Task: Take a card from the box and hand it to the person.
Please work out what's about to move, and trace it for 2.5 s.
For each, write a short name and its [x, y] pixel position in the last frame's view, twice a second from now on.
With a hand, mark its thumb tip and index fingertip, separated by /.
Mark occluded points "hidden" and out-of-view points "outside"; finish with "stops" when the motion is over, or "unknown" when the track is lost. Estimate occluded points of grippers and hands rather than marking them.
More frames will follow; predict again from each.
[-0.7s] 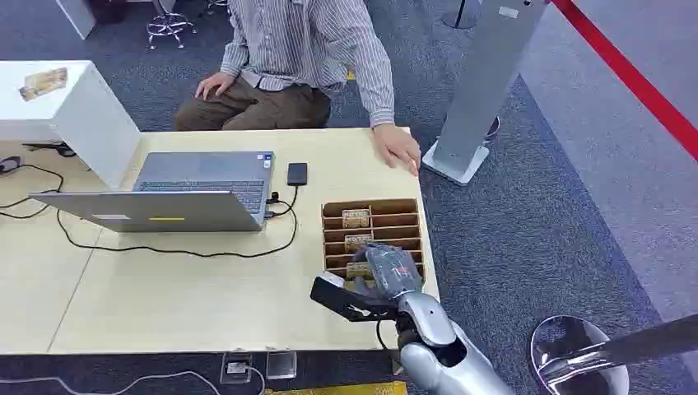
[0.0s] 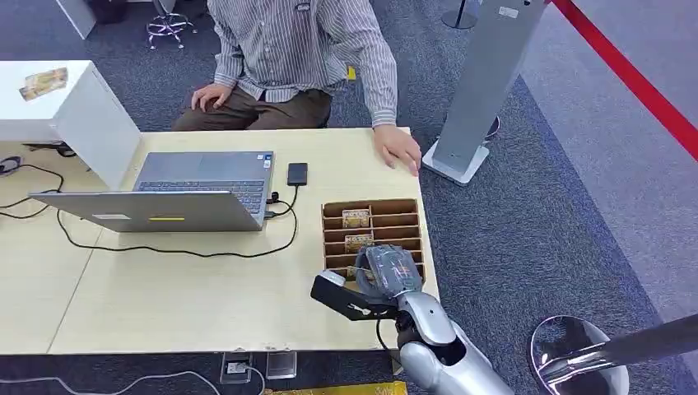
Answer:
gold printed card: [361, 273] [368, 264] [374, 253] [373, 230] [372, 208] [371, 190]
five-fingered robot hand: [359, 276]/[357, 266] [368, 263]/[365, 254] [375, 249]/[372, 240] [377, 231]/[374, 221] [378, 212]/[376, 202] [380, 197]/[377, 187]
human hand on the left: [215, 107]/[203, 110] [217, 106]/[204, 110] [218, 104]/[205, 108] [215, 99]/[202, 102] [213, 94]/[200, 96] [211, 89]/[199, 91]
human hand on the right: [393, 167]/[417, 176] [357, 162]/[377, 183] [331, 159]/[346, 189] [342, 169]/[349, 192] [353, 179]/[352, 194] [361, 187]/[354, 196]

